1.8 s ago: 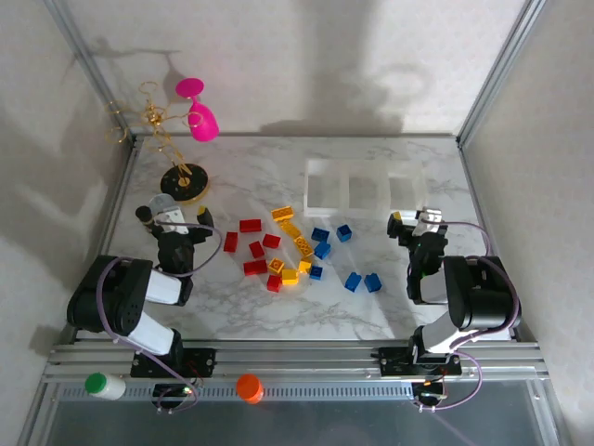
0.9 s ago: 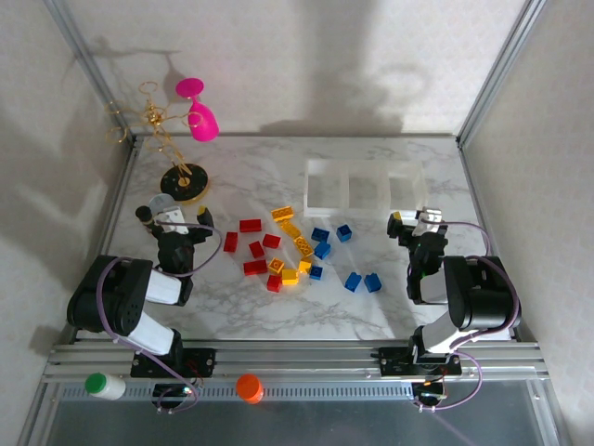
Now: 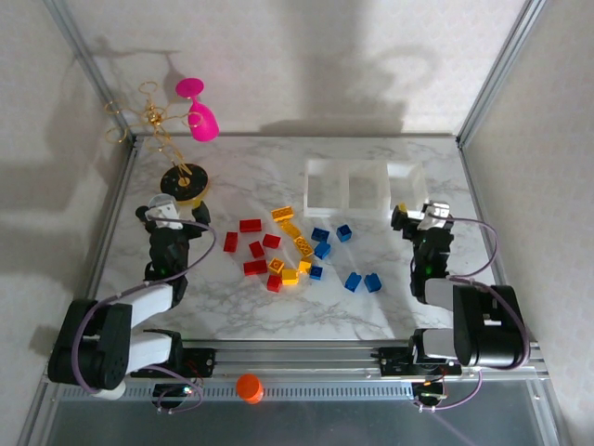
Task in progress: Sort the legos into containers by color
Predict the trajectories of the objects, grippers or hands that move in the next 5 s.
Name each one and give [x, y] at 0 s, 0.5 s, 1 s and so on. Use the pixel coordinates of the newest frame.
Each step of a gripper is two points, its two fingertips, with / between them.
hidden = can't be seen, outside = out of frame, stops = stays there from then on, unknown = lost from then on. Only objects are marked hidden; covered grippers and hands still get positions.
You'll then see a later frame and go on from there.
robot's left gripper: [163, 209]/[196, 201] [161, 214]/[189, 199] [175, 229]/[196, 210] [210, 237]/[233, 224] [235, 244]/[259, 235] [239, 235]/[265, 228] [240, 230]/[267, 224] [246, 211]/[274, 205] [242, 205]/[270, 197] [238, 203]/[266, 195] [237, 201]/[266, 193]
robot's right gripper: [404, 205]/[436, 211] [414, 194]/[441, 211] [381, 212]/[409, 224] [340, 237]/[370, 239] [337, 232]/[361, 231] [340, 232]/[354, 231] [343, 228]/[352, 226] [325, 187]/[333, 186] [314, 178]/[322, 178] [314, 176]/[325, 175] [317, 173]/[328, 173]

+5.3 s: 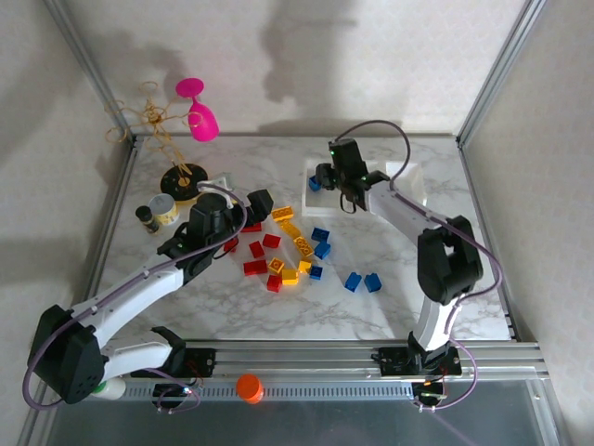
blue lego brick: [322, 250] [322, 250] [322, 250] hidden hidden hidden hidden hidden [323, 192] hidden [323, 192]
robot's left gripper: [238, 201]/[266, 193] [239, 225]/[265, 216] [243, 231]/[269, 224] [244, 233]/[271, 225] [244, 233]/[271, 225] [245, 221]/[272, 213] [242, 212]/[270, 203] [240, 212]/[267, 201] [242, 209]/[269, 199] [240, 210]/[267, 199] [242, 231]/[269, 222]
robot's right gripper: [322, 173]/[334, 174] [322, 224]/[339, 224] [315, 240]/[335, 245] [320, 247]/[335, 252] [326, 249]/[335, 252] [324, 217]/[333, 218] [324, 186]/[333, 187] [322, 180]/[333, 181] [318, 177]/[331, 178] [318, 187]/[335, 188] [310, 229]/[333, 231]

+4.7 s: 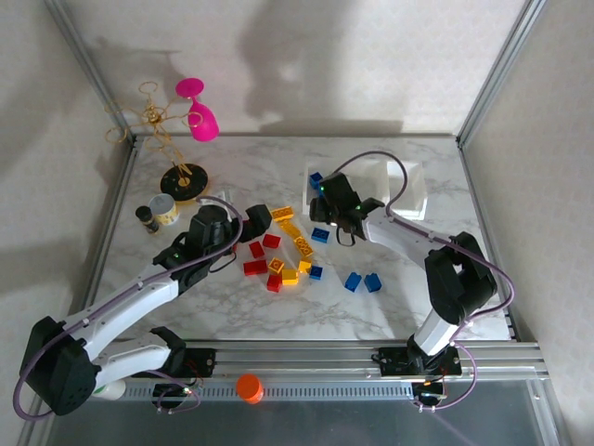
blue lego brick: [320, 235] hidden hidden hidden hidden hidden hidden hidden hidden [318, 173] [318, 173]
robot's left gripper: [239, 220]/[265, 210] [243, 234]/[270, 227] [242, 237]/[269, 229] [241, 237]/[268, 229] [241, 236]/[268, 228] [240, 221]/[268, 213] [238, 214]/[265, 203] [243, 210]/[270, 199] [243, 208]/[271, 198] [243, 208]/[271, 198] [240, 219]/[268, 210]
robot's right gripper: [317, 209]/[336, 210] [310, 235]/[334, 240] [309, 234]/[332, 241] [313, 233]/[329, 237] [316, 225]/[330, 228] [323, 191]/[337, 192] [318, 173]/[332, 173] [311, 170]/[326, 169] [310, 168]/[326, 167] [314, 162]/[332, 161] [318, 204]/[338, 204]

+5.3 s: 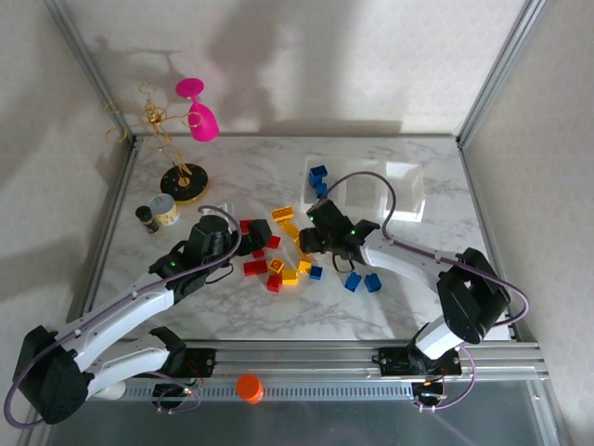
robot's left gripper: [238, 233]/[266, 225] [233, 249]/[260, 239] [233, 250]/[259, 240] [232, 249]/[258, 239] [231, 248]/[257, 238] [234, 245]/[261, 235] [243, 232]/[269, 221] [245, 221]/[272, 210] stops
robot's right gripper: [307, 240]/[328, 238] [308, 272]/[329, 272] [308, 275]/[327, 274] [315, 274]/[330, 274] [316, 271]/[326, 271] [318, 242]/[328, 242] [314, 197]/[324, 197] [319, 184]/[327, 184] [316, 184]/[327, 183] [315, 179]/[327, 179] [321, 185]/[336, 185]

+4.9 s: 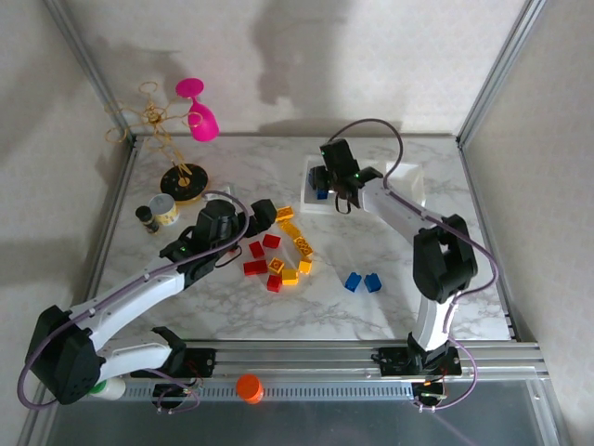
blue lego brick: [353, 282] [353, 282] [353, 282] hidden hidden hidden hidden hidden hidden [331, 184] [331, 183]
robot's left gripper: [243, 215]/[270, 205] [250, 235]/[278, 228] [258, 256]/[286, 252] [258, 257]/[286, 252] [257, 256]/[285, 251] [256, 256]/[285, 251] [255, 245]/[283, 239] [244, 227]/[273, 219] [244, 221]/[273, 212] stops
robot's right gripper: [318, 178]/[333, 178] [330, 224]/[349, 224] [339, 271]/[361, 275] [341, 281]/[360, 286] [341, 281]/[357, 285] [343, 280]/[353, 282] [337, 240]/[347, 242] [327, 192]/[336, 192] [326, 175]/[337, 175] [323, 173]/[338, 172] [329, 171]/[348, 172]

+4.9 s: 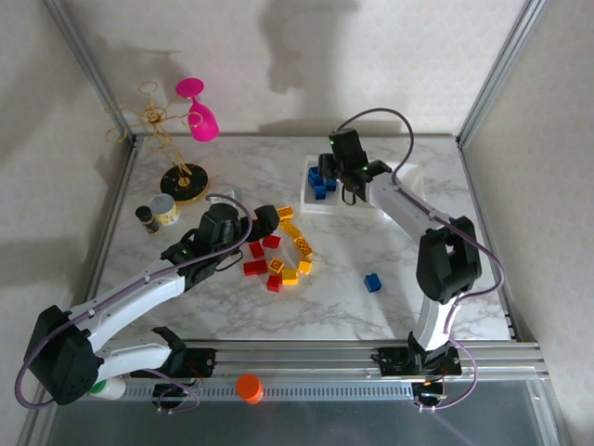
blue lego brick: [372, 282] [372, 282] [372, 282] [372, 282] hidden hidden hidden [329, 197] stops
robot's left gripper: [245, 219]/[272, 210] [255, 235]/[282, 228] [262, 252]/[288, 246] [262, 253]/[288, 246] [259, 252]/[286, 245] [254, 229]/[282, 221] [242, 223]/[270, 213] [242, 222]/[270, 212] [235, 222]/[262, 212] [230, 240]/[257, 229] [229, 242]/[255, 231]
robot's right gripper: [326, 164]/[343, 164] [343, 212]/[364, 214] [357, 264]/[381, 269] [356, 282]/[370, 284] [352, 265]/[362, 267] [328, 202]/[337, 202] [321, 181]/[332, 181] [321, 174]/[336, 174] [304, 215]/[323, 213] [297, 250]/[319, 245] [294, 247]/[310, 242]

